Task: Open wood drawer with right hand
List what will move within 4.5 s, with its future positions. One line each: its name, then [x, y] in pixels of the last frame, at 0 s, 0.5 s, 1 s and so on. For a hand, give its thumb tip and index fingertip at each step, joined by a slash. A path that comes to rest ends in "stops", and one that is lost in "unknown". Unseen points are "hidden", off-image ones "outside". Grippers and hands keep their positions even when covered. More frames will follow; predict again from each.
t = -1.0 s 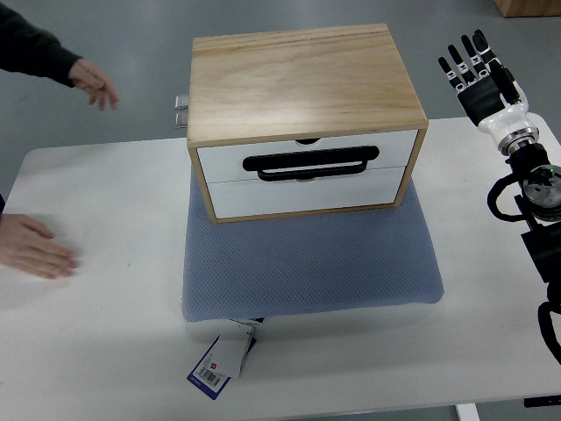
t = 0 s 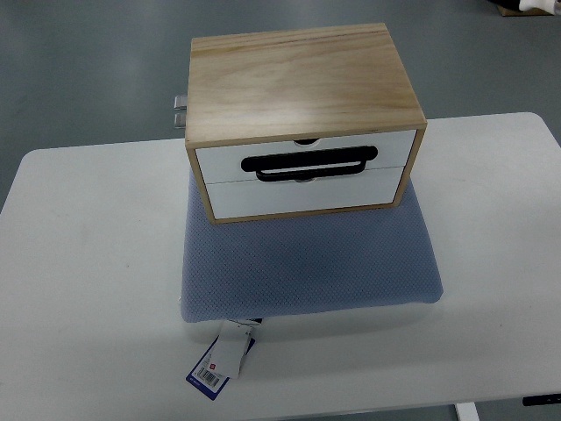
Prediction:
white-fronted wooden drawer with black handle: [301, 114] [301, 114] [301, 114] [301, 114] [301, 114] [303, 130] [308, 152] stops
right robot hand: outside outside outside [289, 211]/[257, 158] [315, 219]/[284, 164] [335, 239]/[294, 190] [345, 264]/[290, 218] outside outside outside

